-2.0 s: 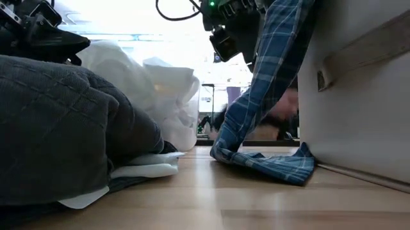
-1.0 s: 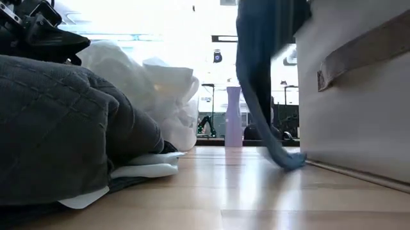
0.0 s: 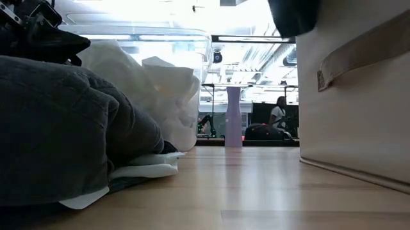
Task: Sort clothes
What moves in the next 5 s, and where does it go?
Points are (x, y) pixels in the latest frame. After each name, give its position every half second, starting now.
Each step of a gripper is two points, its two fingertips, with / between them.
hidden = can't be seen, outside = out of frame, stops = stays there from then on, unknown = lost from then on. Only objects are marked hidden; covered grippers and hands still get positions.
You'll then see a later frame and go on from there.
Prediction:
dark gray pants: (70, 138) (70, 138) (70, 138) (70, 138) (70, 138) (70, 138) (70, 138) (72, 137) (98, 133) (170, 116) (141, 48)
right gripper: outside outside outside outside outside (79, 26)/(74, 0) (77, 64)/(48, 50) (68, 97)/(42, 93) (115, 122)/(105, 122) (191, 129)/(181, 129) outside

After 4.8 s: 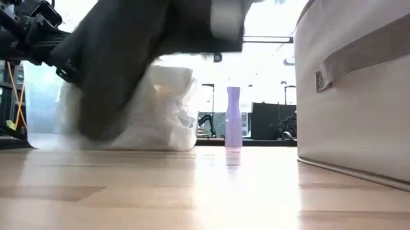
dark gray pants: (141, 48) hidden hidden (290, 10) hidden hidden hidden hidden hidden hidden hidden
beige fabric bin: (354, 91) (354, 91) (354, 91) (353, 91) (349, 94) (345, 99) (345, 99) (345, 99) (345, 99) (335, 102) (322, 105)

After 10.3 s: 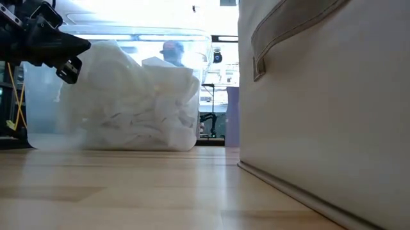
left gripper: (91, 43)/(88, 47) (91, 43)/(88, 47) (91, 43)/(88, 47) (91, 43)/(88, 47) (92, 44)/(89, 47) (92, 38)/(90, 41) (94, 28)/(91, 31) stops

